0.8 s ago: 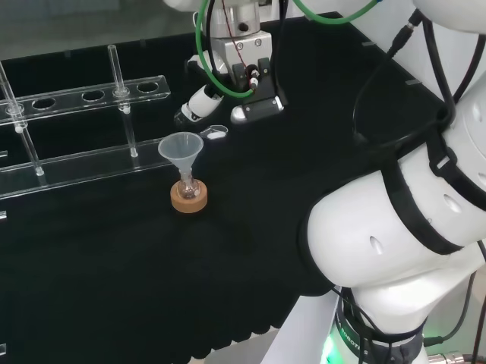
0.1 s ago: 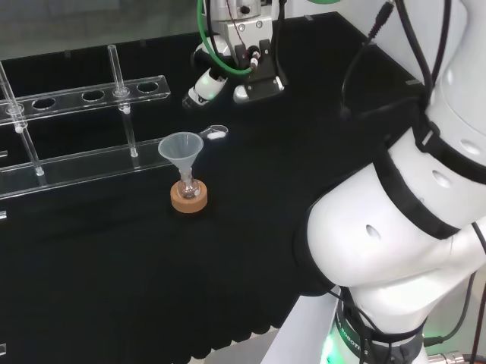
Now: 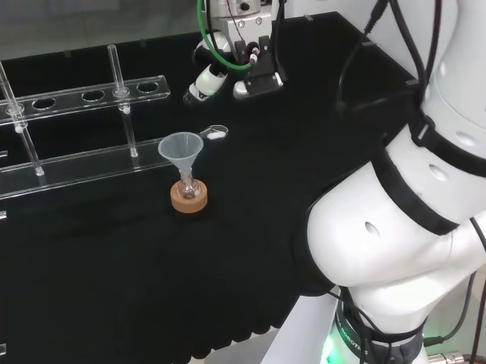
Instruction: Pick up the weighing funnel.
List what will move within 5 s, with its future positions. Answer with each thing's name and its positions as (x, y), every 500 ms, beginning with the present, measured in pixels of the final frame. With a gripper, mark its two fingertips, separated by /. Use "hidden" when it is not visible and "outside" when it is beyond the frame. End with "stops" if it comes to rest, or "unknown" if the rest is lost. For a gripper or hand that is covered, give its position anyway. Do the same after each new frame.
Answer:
robot gripper: (184, 99)/(191, 105) (191, 99)/(198, 104) (196, 105)/(203, 109) (199, 120)/(207, 125) (202, 131)/(210, 135) (205, 136)/(212, 140) (207, 140)/(215, 144) stops

